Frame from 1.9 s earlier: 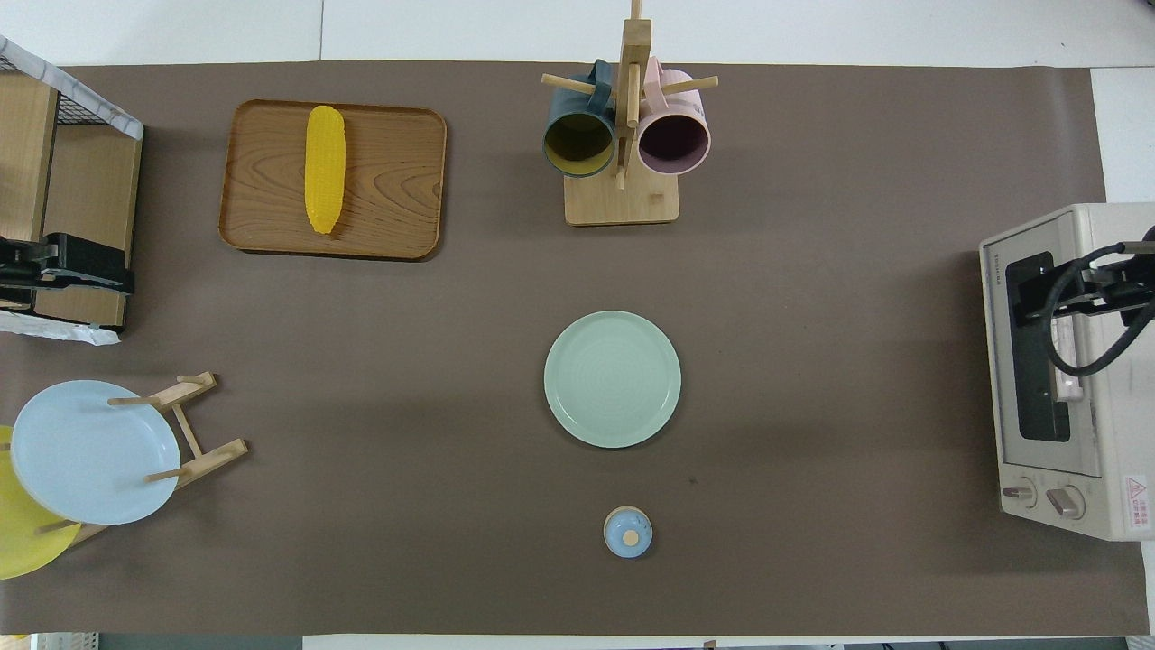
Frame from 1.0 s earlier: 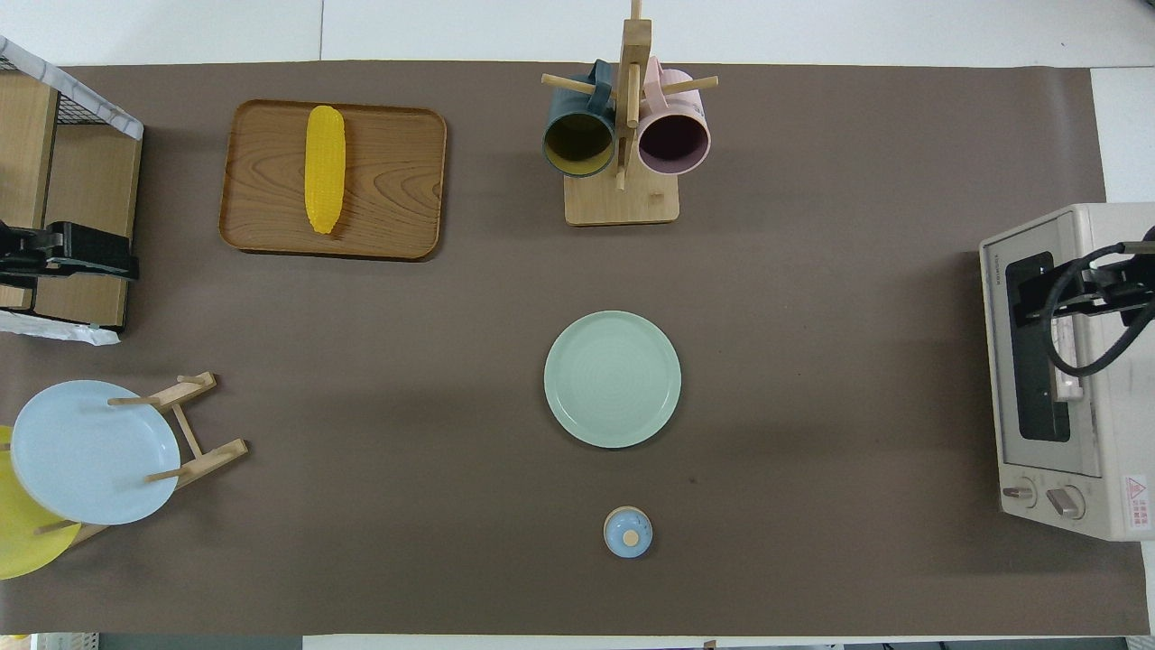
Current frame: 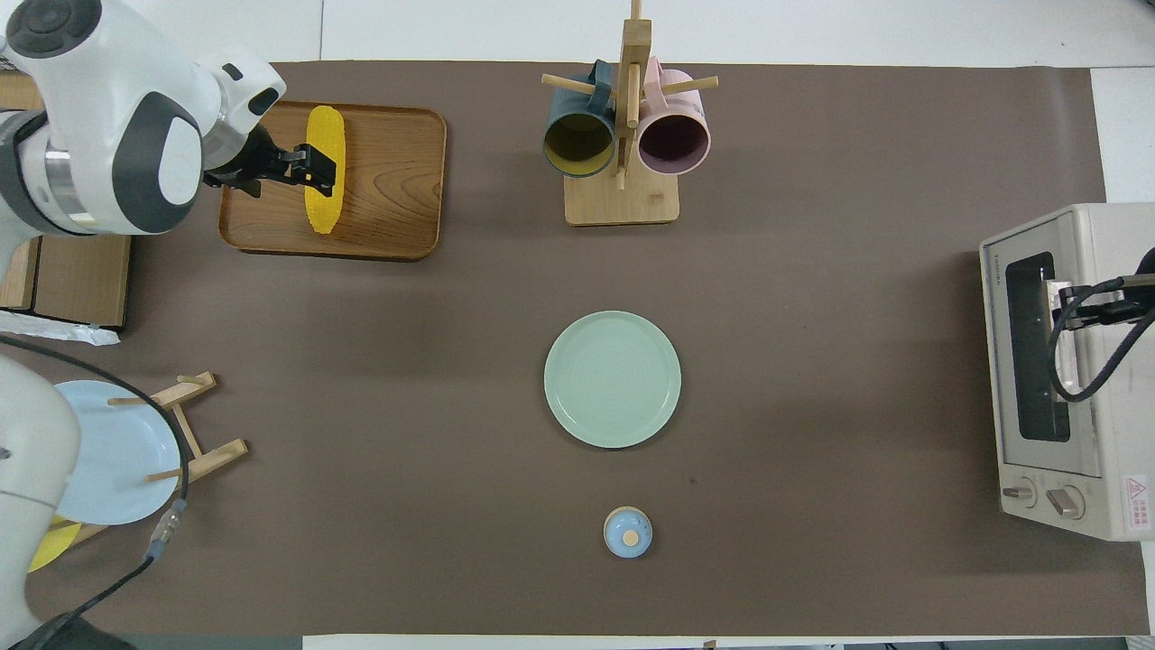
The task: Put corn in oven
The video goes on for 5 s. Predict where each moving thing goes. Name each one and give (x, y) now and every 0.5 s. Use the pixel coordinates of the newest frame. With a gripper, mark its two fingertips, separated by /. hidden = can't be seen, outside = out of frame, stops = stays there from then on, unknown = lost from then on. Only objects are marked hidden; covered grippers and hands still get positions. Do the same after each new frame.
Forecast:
yellow corn cob: (325, 168) (325, 168) (324, 166) (321, 158) (382, 224) (553, 332) (599, 362) (613, 375) stops
robot's left gripper: (325, 183)/(259, 184) (345, 161)/(284, 162) (350, 163)/(298, 164) (343, 152)/(308, 154) (388, 206)/(347, 210) (585, 322)/(544, 324) (632, 358)/(594, 358) (636, 361)/(592, 361) (593, 323)/(524, 328) (375, 234)/(294, 248) (216, 247)/(129, 258)
robot's right gripper: (1069, 319)/(1060, 320) (1068, 325)/(1067, 325) (1067, 331)/(1066, 331) (1063, 337)/(1063, 337) (1039, 337)/(1038, 337) (986, 335)/(985, 335) (1020, 330)/(1019, 330) (1029, 331)/(1026, 331) (1058, 340)/(1057, 340) (1062, 341)/(1061, 341) (1026, 341)/(1025, 342)

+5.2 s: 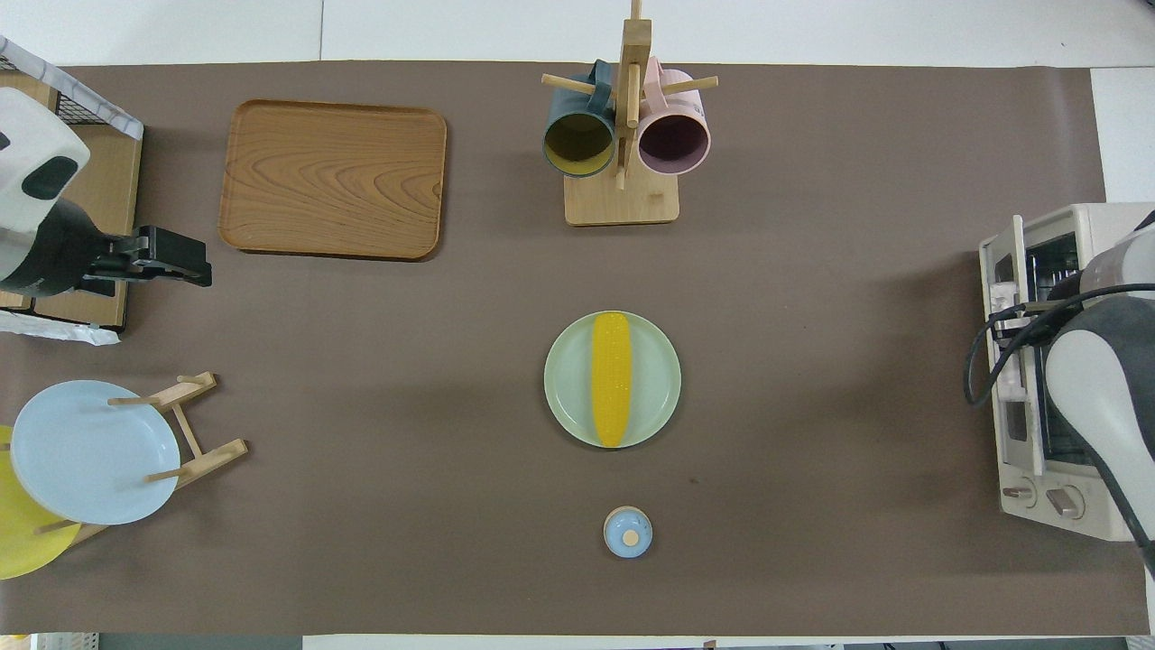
yellow corn cob: (612, 377) (612, 377) (612, 377) (612, 377) (612, 377) (612, 377) hidden (612, 377) (613, 377) (632, 383) (712, 362)
light green plate: (612, 379) (612, 379) (612, 379) (612, 379) (612, 379) (612, 379) hidden (612, 379) (613, 379) (627, 381) (704, 361)
toaster oven door with glass window: (1012, 345) (974, 347) (947, 351) (937, 354) stops
robot's left gripper: (201, 270)/(110, 280) (160, 285)/(67, 296) (168, 276)/(78, 287) (173, 277)/(83, 286) (173, 278)/(84, 285) (169, 278)/(79, 285) (166, 278)/(76, 285) (153, 281)/(58, 287) (139, 287)/(42, 293) stops
robot's right gripper: (1004, 342)/(1004, 342) (930, 337)/(930, 337) (878, 332)/(878, 332) (864, 333)/(863, 333) (809, 323)/(809, 323) (636, 351)/(635, 351) (548, 363)/(534, 361) (546, 378)/(525, 376) (559, 392)/(540, 391) (557, 393)/(554, 393) (619, 350)/(617, 350)

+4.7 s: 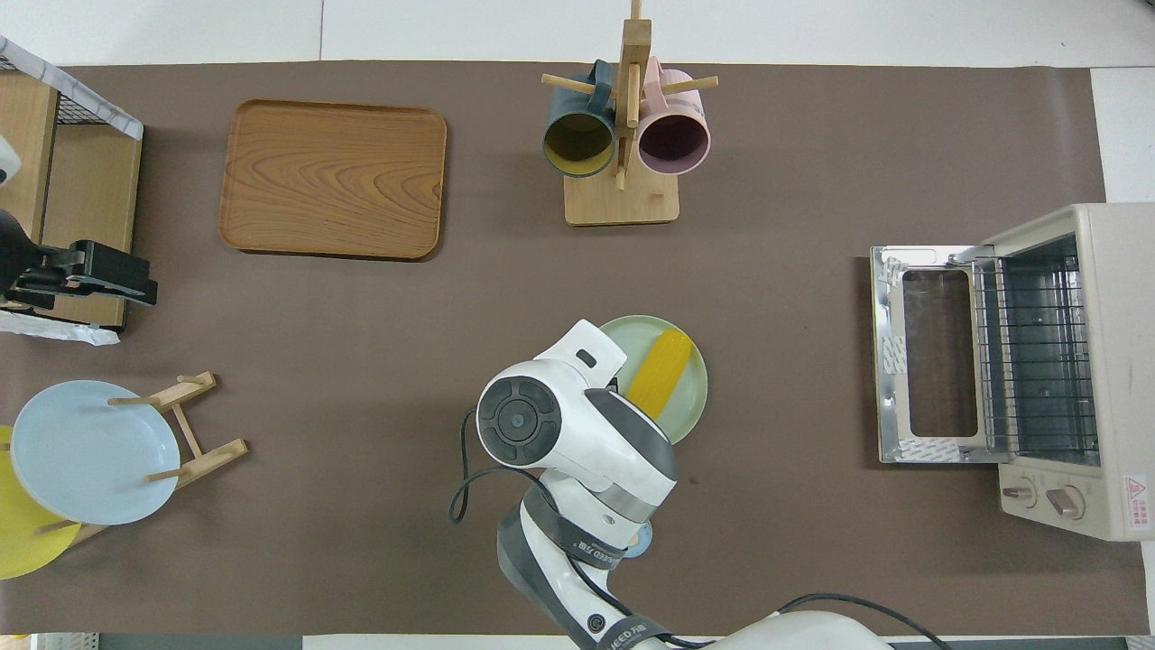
yellow corn cob: (650, 388) (765, 339) hidden hidden hidden hidden hidden hidden (1038, 345) stops
light green plate: (639, 383) (760, 342) hidden (1029, 348) (1050, 354) hidden hidden hidden (1030, 354) stops
robot's right gripper: (577, 384)/(574, 384) (691, 327)/(689, 328) (816, 338)/(814, 338) (904, 339)/(902, 339) (958, 342)/(956, 342) (998, 343)/(972, 344) (996, 341)/(965, 343) (939, 333)/(936, 333) (871, 381)/(870, 381) (863, 406)/(862, 406) (869, 412)/(868, 412)

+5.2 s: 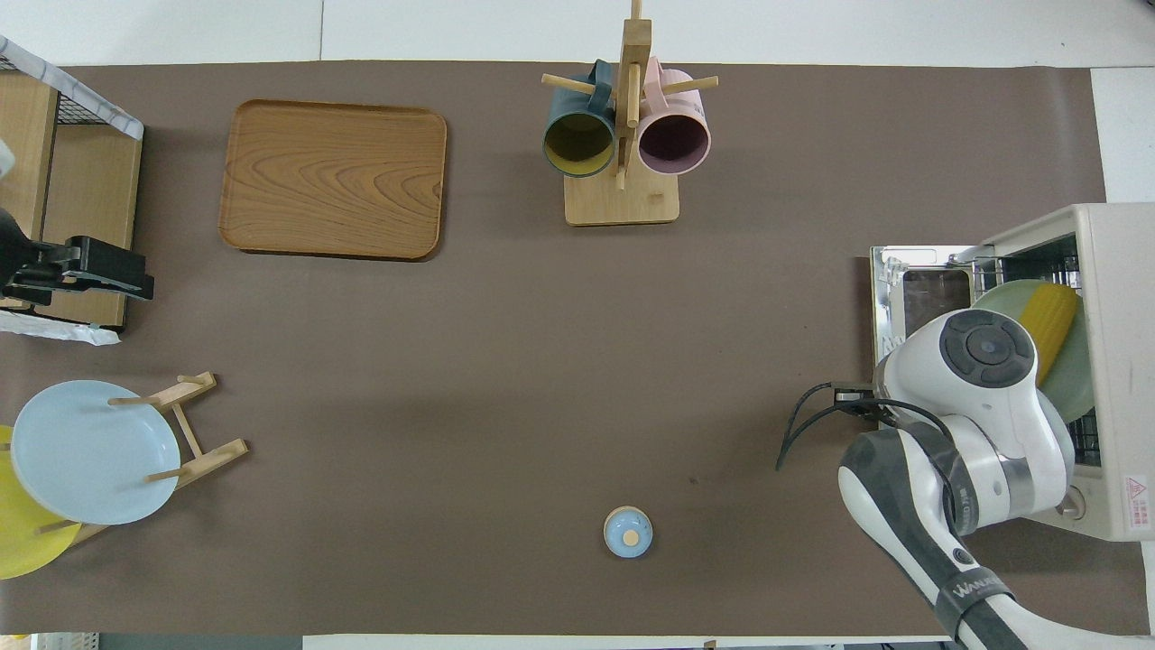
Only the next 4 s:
light green plate: (1030, 354) hidden hidden (1088, 352) stops
toaster oven door with glass window: (937, 354) (964, 349) (1004, 344) (1043, 343) stops
robot's right gripper: (869, 412)/(868, 412) (916, 392)/(916, 392) (997, 381)/(996, 381) (1078, 382)/(1077, 383) (1080, 363)/(1080, 364) (1082, 337)/(1036, 349) (1117, 325)/(1020, 343) (1093, 317)/(997, 330) (1099, 315)/(1002, 328)

